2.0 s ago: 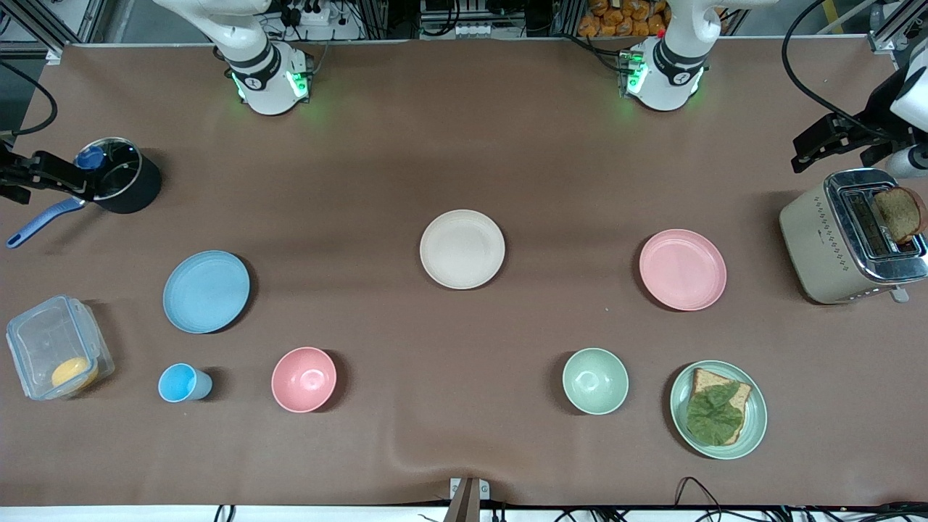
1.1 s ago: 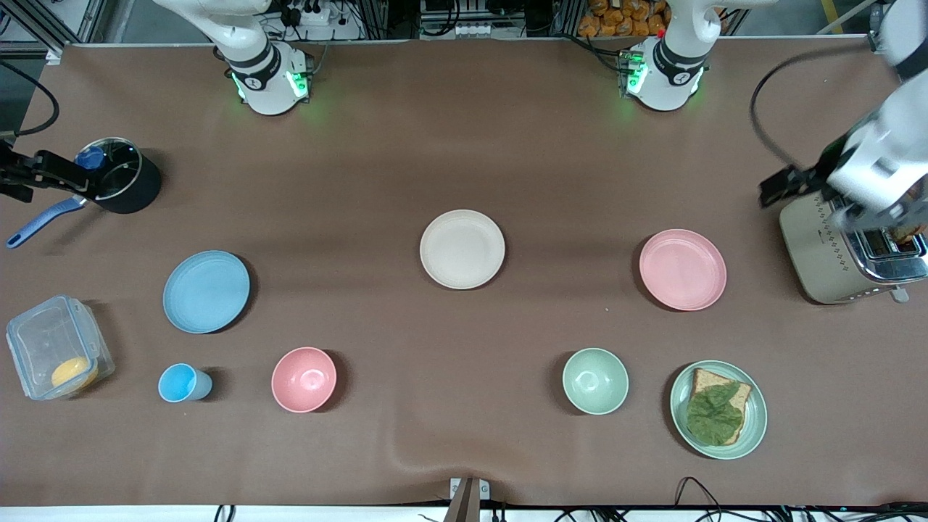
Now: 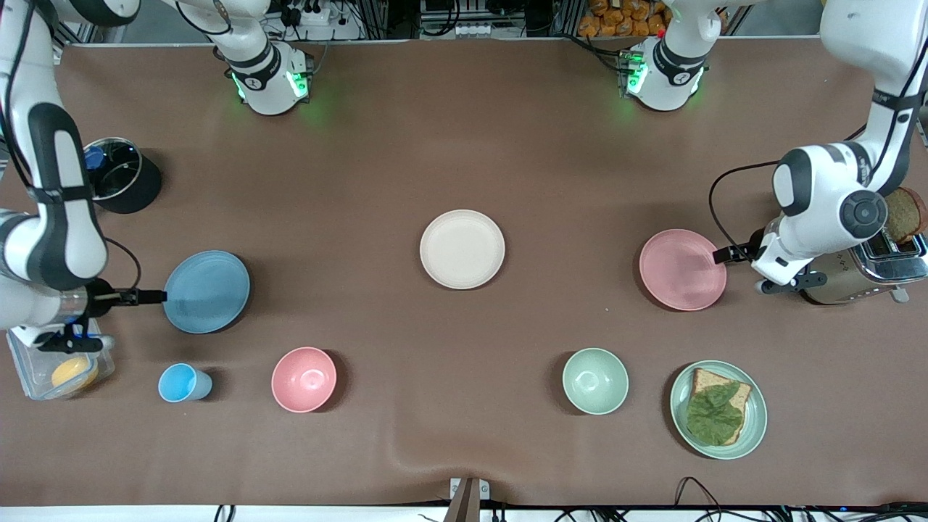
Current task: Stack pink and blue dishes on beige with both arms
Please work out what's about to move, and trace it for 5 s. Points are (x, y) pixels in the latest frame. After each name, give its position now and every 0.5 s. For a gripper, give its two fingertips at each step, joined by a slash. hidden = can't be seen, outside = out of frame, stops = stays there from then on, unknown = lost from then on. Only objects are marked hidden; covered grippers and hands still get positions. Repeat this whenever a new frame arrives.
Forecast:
pink plate: (683, 270) (683, 270) (675, 269) (647, 264) (619, 260) (556, 250) (474, 237) (466, 243) stops
blue plate: (206, 291) (206, 291) (206, 291) (206, 291) (206, 291) (203, 285) (200, 276) (243, 277) (261, 258) (312, 251) (368, 248)
robot's left gripper: (718, 261)/(756, 254) (712, 264)/(744, 259) (716, 265)/(732, 262) (721, 265)/(724, 264) (685, 262)/(686, 262) (570, 242)/(572, 242) (515, 232)/(517, 232) (506, 238)/(508, 238) (502, 242)/(504, 242) (516, 268)/(545, 267) (639, 254)/(691, 247)
robot's right gripper: (125, 296)/(163, 296) (143, 309)/(179, 306) (151, 301)/(187, 298) (160, 300)/(177, 297) (165, 298)/(167, 297) (161, 295)/(162, 294) (153, 284)/(154, 283) (198, 279)/(199, 278) (218, 258)/(219, 258) (250, 244)/(251, 244) (320, 243)/(321, 244)

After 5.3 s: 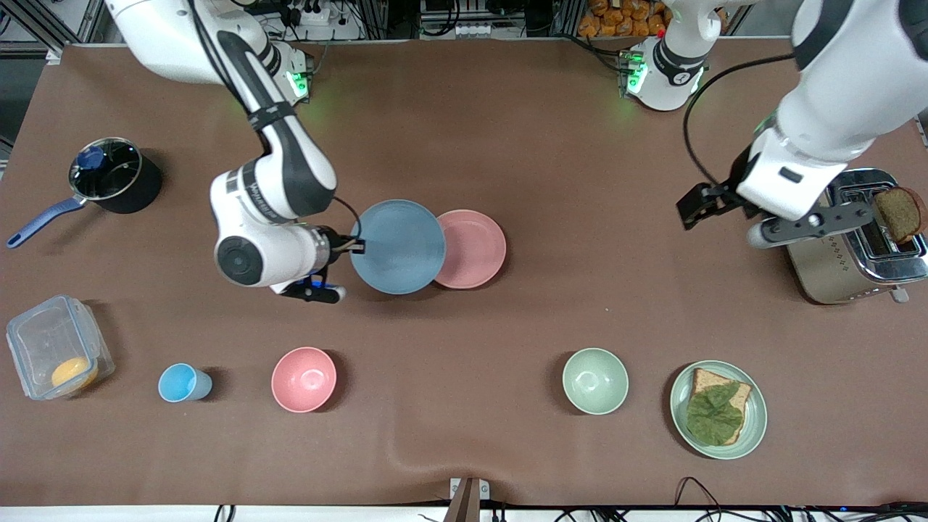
blue plate: (397, 246) (431, 246) (460, 245) stops
robot's left gripper: (686, 226)/(742, 215) (744, 201)/(805, 192) (799, 195)/(865, 189) (793, 201)/(855, 194) (790, 199)/(851, 195) (792, 198)/(856, 196) (796, 182)/(861, 180) (796, 176)/(860, 174) (803, 173)/(869, 170) (802, 171)/(868, 169) (792, 169)/(856, 167)
robot's right gripper: (351, 240)/(353, 240) (402, 237)/(403, 237) (420, 230)/(421, 230) (426, 229)/(427, 229) (413, 226)/(432, 232) (328, 235)/(367, 245) (220, 248)/(262, 251) (114, 233)/(163, 230) (83, 215)/(140, 209) (51, 210)/(113, 206) (42, 209)/(105, 205)

